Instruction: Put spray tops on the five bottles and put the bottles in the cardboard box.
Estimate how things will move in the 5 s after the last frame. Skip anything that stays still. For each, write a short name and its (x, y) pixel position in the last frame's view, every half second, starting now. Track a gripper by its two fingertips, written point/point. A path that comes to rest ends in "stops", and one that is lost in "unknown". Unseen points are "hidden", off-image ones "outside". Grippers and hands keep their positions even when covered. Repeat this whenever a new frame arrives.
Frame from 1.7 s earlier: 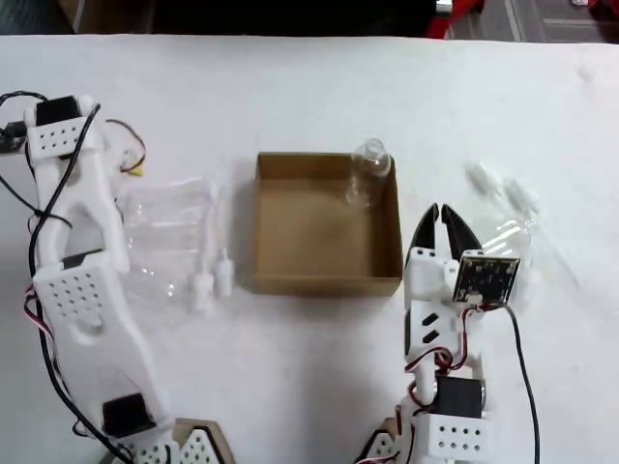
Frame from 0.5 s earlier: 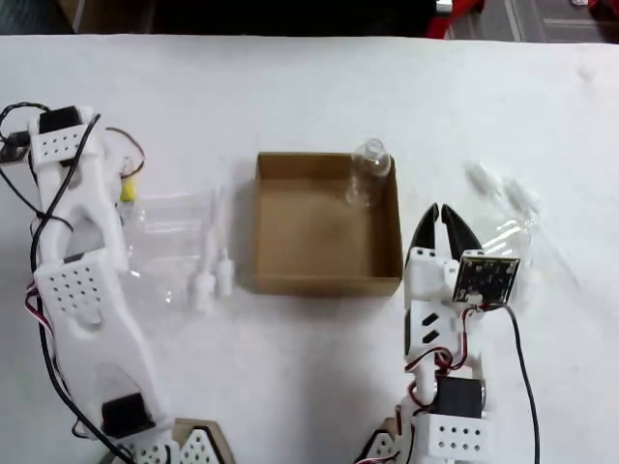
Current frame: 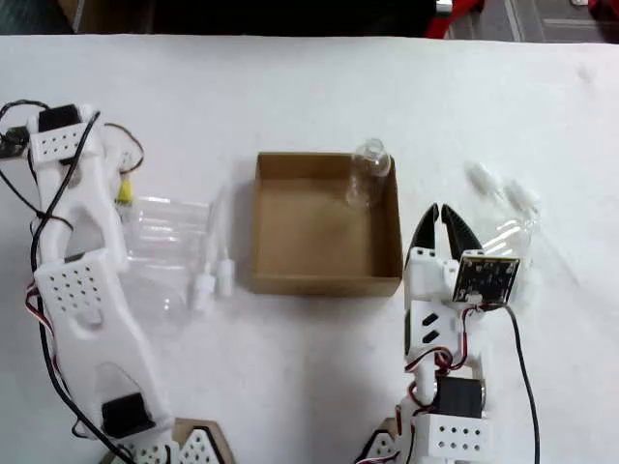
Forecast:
clear plastic bottle: (162, 216) (144, 172) (187, 171) (238, 192) (265, 178) (300, 158) (317, 161) (322, 166) (326, 168) (335, 163) (333, 168)
left gripper: (116, 220)/(124, 203) (102, 148)/(116, 133) (143, 115)/(166, 103) (204, 120)/(226, 108) (238, 108)/(262, 108) (299, 104)/(321, 115) (319, 118)/(340, 129) (323, 124)/(343, 133) (328, 127)/(348, 136) (338, 120)/(357, 130) (334, 127)/(355, 137)

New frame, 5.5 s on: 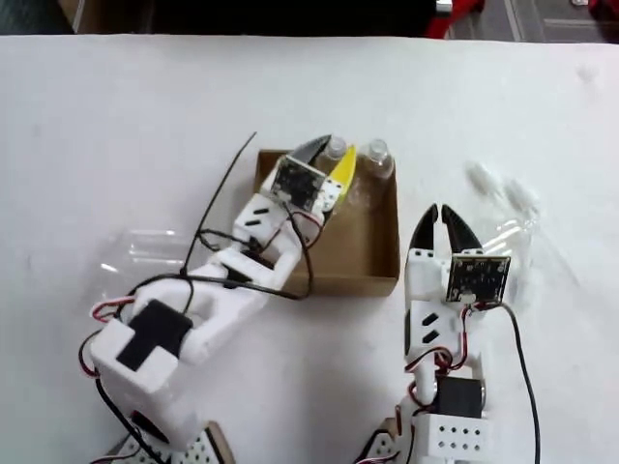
left gripper: (331, 135)/(354, 145) (331, 139)/(361, 151) (329, 133)/(359, 140) (294, 100)/(334, 102) (269, 201)/(301, 210) (314, 208)/(344, 208) (314, 202)/(345, 202) (314, 196)/(346, 196) (230, 188)/(259, 191) (145, 179)/(172, 186) (85, 227)/(112, 219)

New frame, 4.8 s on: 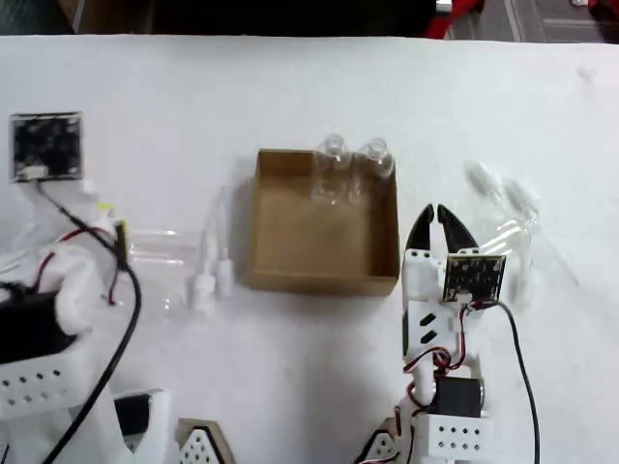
clear plastic bottle: (155, 247) (155, 247) (155, 247) (155, 247) (155, 247) (155, 247) (166, 246) (169, 243) stops
left gripper: (87, 218)/(114, 211) (82, 242)/(109, 232) (77, 246)/(97, 222) (83, 247)/(102, 222) (89, 248)/(106, 222) (96, 250)/(114, 226) (107, 255)/(127, 233) (111, 259)/(143, 208) (100, 261)/(132, 199) (115, 266)/(149, 206) (119, 256)/(151, 200)

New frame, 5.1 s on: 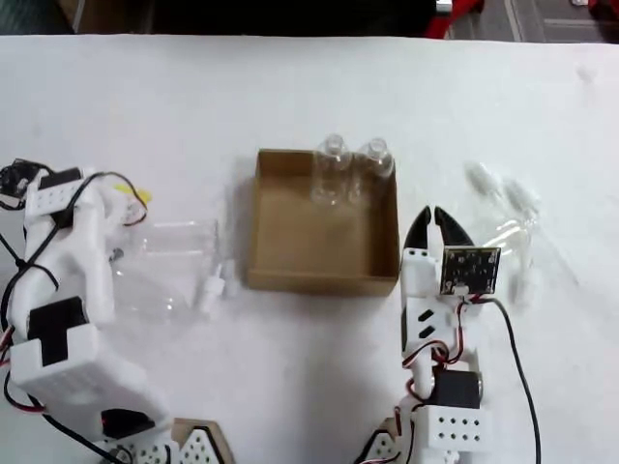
clear plastic bottle: (169, 239) (171, 237) (170, 235) (164, 222) (159, 210) (151, 204) (171, 214) (224, 244) (221, 246) (242, 217) (263, 189)
left gripper: (120, 254)/(151, 198) (131, 258)/(156, 217) (125, 257)/(148, 218) (115, 237)/(132, 208) (104, 217)/(116, 197) (93, 192)/(105, 175) (108, 174)/(128, 160) (184, 189)/(207, 177) (184, 186)/(208, 175) (222, 159)/(244, 156) (259, 132)/(279, 137)

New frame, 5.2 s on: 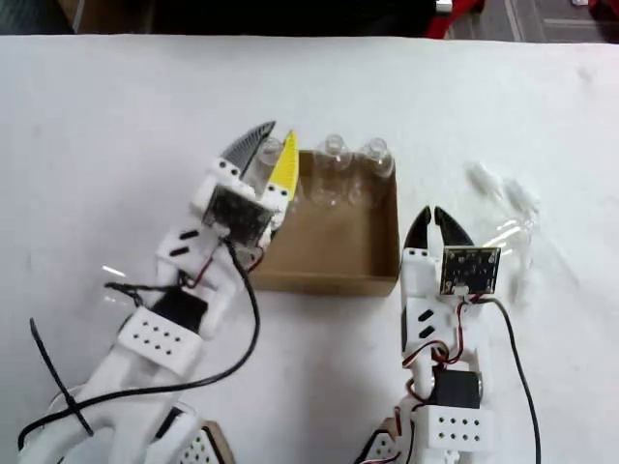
clear plastic bottle: (272, 178) (279, 173) (284, 173) (284, 174) (286, 169) stops
left gripper: (275, 121)/(293, 130) (283, 120)/(300, 127) (290, 123)/(304, 130) (290, 125)/(304, 133) (292, 118)/(306, 126) (295, 121)/(309, 128) (297, 121)/(310, 129) (297, 113)/(315, 122) (297, 102)/(321, 113) (269, 93)/(298, 103) (123, 133)/(158, 131)

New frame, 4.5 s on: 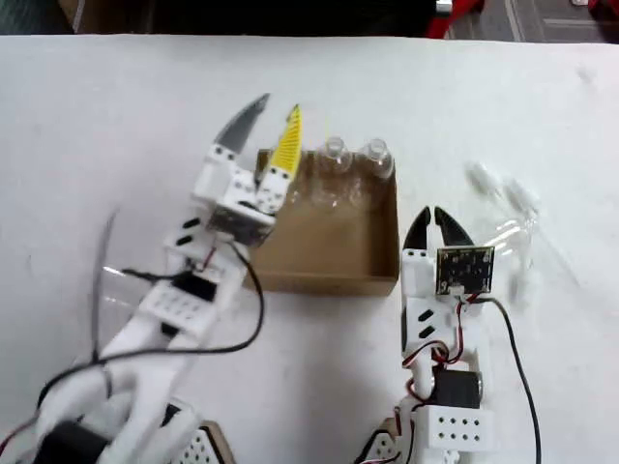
left gripper: (269, 93)/(298, 103) (123, 133)/(158, 131) (138, 205)/(161, 214) (163, 263)/(170, 286) (190, 286)/(185, 314) (195, 284)/(186, 328) (193, 276)/(182, 338) (189, 281)/(180, 329) (184, 285)/(178, 320) (180, 290)/(176, 311) (192, 257)/(192, 280)

